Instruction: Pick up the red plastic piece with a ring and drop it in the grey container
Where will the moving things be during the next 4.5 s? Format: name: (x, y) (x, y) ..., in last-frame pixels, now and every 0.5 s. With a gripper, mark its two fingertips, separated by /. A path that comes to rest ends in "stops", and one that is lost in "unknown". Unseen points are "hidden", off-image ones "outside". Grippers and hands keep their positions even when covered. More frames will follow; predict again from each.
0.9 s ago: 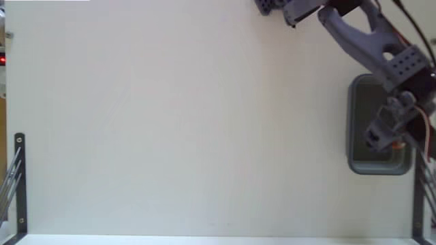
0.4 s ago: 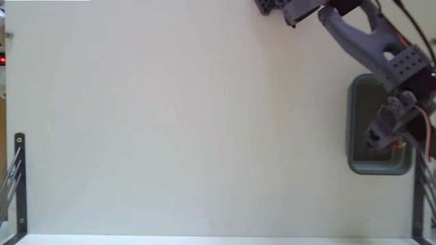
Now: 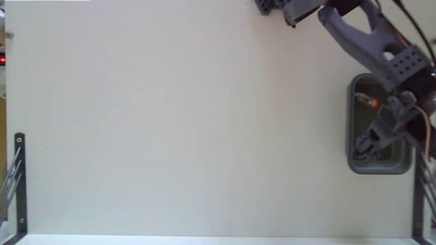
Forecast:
red plastic piece with a ring: (369, 101) (373, 91) (374, 94) (374, 97) hidden hidden (375, 100) stops
gripper: (407, 136)/(367, 84) (407, 136)/(367, 84) (407, 136)/(367, 84) (406, 135)/(366, 83) (394, 135)/(358, 81) (367, 133)/(340, 76) (337, 126)/(320, 67) (313, 114)/(306, 56) (298, 106)/(298, 49) (297, 104)/(297, 48)

